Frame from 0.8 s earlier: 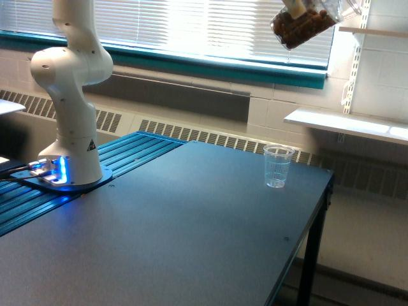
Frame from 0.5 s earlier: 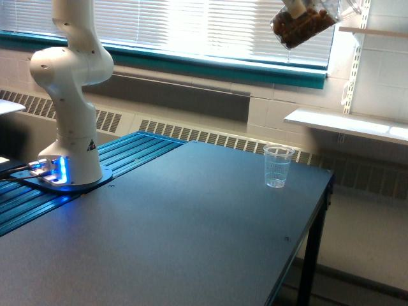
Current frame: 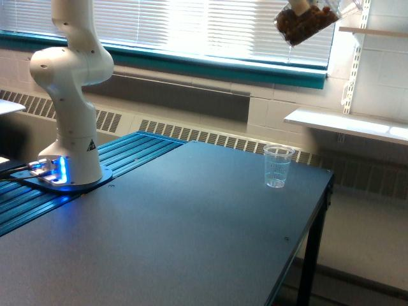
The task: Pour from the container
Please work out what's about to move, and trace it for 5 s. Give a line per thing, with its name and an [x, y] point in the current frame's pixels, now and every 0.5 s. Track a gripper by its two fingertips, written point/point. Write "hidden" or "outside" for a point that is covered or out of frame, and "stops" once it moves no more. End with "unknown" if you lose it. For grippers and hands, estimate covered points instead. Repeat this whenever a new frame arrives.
clear plastic pitcher: [315, 11] [317, 16] [314, 25] [311, 40] [301, 55] [289, 70] [277, 85] [268, 98] [261, 110] [261, 115] [262, 117]
brown beans: [304, 24] [306, 30] [305, 38] [302, 53] [293, 67] [282, 81] [271, 95] [262, 107] [254, 118] [253, 122] [255, 125]
gripper: [312, 19]/[313, 20] [316, 26]/[316, 26] [311, 32]/[311, 33] [308, 49]/[307, 50] [302, 60]/[301, 60] [288, 76]/[287, 77] [275, 92]/[273, 92] [265, 104]/[264, 104] [258, 116]/[257, 116] [259, 120]/[257, 120] [260, 122]/[258, 122]

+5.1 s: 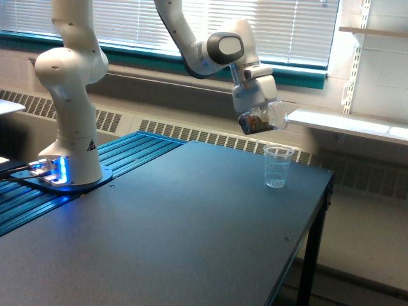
clear plastic pitcher: [263, 117] [263, 119] [264, 120] [265, 123] [266, 124] [267, 124] [268, 124] stops
brown beans: [255, 125] [255, 127] [256, 127] [257, 130] [260, 135] [264, 143] [269, 154] [273, 166] [275, 172] [277, 177] [277, 177]
gripper: [260, 122]/[259, 122] [260, 124]/[259, 125] [261, 125]/[260, 126] [261, 127]/[260, 127] [262, 128]/[260, 129] [264, 127]/[263, 127] [265, 126]/[263, 127] stops

